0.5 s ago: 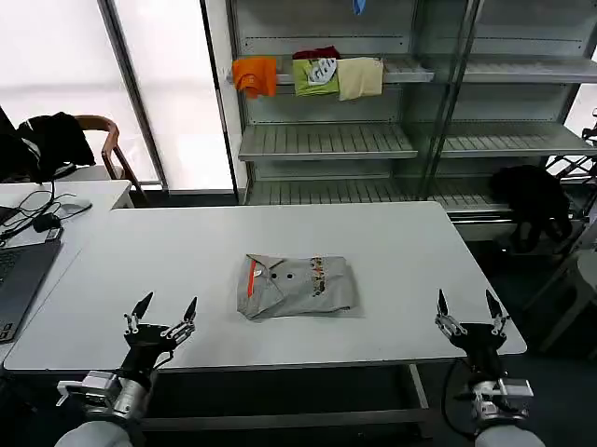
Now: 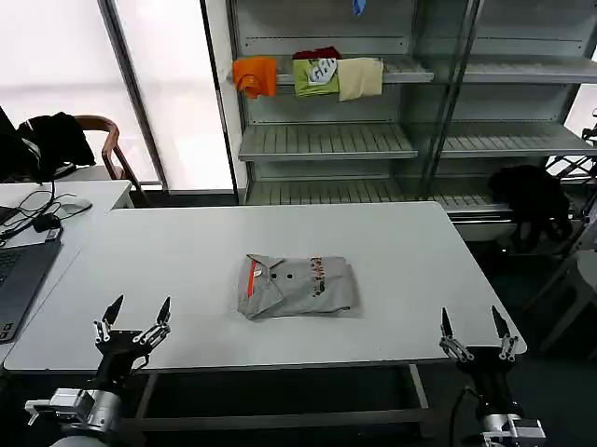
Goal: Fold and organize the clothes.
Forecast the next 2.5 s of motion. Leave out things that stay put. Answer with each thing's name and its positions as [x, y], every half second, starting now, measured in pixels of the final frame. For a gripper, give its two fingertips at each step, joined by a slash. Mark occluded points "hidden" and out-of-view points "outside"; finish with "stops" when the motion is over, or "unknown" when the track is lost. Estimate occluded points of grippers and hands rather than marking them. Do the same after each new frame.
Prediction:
robot's left gripper: [127, 294]/[167, 295] [128, 308]/[167, 308] [112, 307]/[153, 305] [105, 305]/[146, 303] stops
robot's right gripper: [445, 303]/[488, 302] [451, 307]/[495, 304] [454, 307]/[498, 303] [456, 305]/[500, 301] [453, 303]/[497, 300] [448, 305]/[491, 302]

